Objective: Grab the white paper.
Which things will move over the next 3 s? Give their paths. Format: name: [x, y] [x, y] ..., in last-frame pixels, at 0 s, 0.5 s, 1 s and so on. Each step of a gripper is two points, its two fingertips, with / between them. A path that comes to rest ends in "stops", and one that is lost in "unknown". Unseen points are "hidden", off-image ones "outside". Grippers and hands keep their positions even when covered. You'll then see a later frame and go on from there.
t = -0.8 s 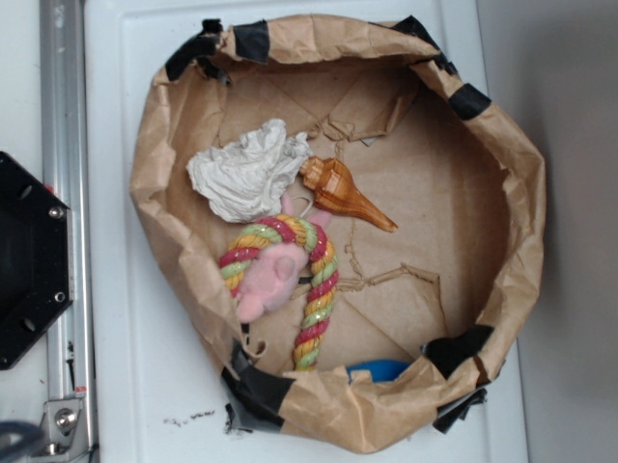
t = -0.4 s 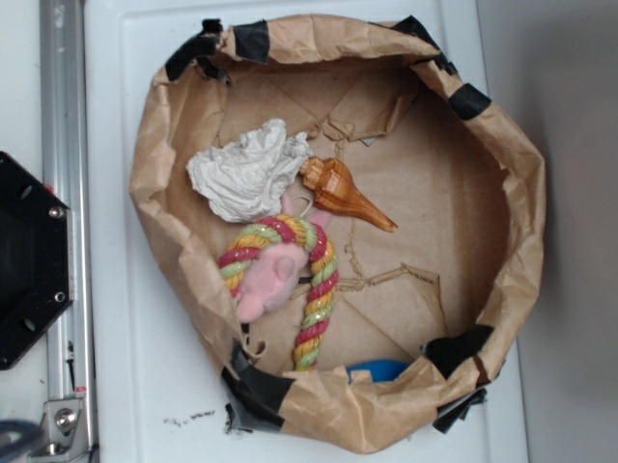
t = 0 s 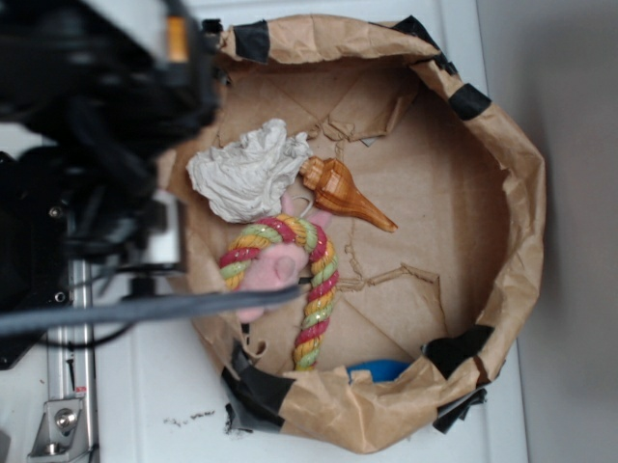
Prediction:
crumpled white paper: [248, 172] [248, 173] [247, 174] [246, 175] [253, 176] [262, 177] [267, 177]
multicolored twisted rope: [293, 276] [293, 275] [293, 275] [293, 274] [298, 282] [303, 292] [306, 298]
pink plush bunny: [275, 268] [275, 267] [274, 266] [273, 265] [281, 272] [291, 280] [297, 286]
robot's right gripper: [169, 92]/[169, 227] [294, 111]/[283, 215] [285, 124]/[252, 206] [288, 127]/[252, 207] [282, 147]/[250, 210] [272, 158]/[251, 204] [326, 180]/[308, 233]

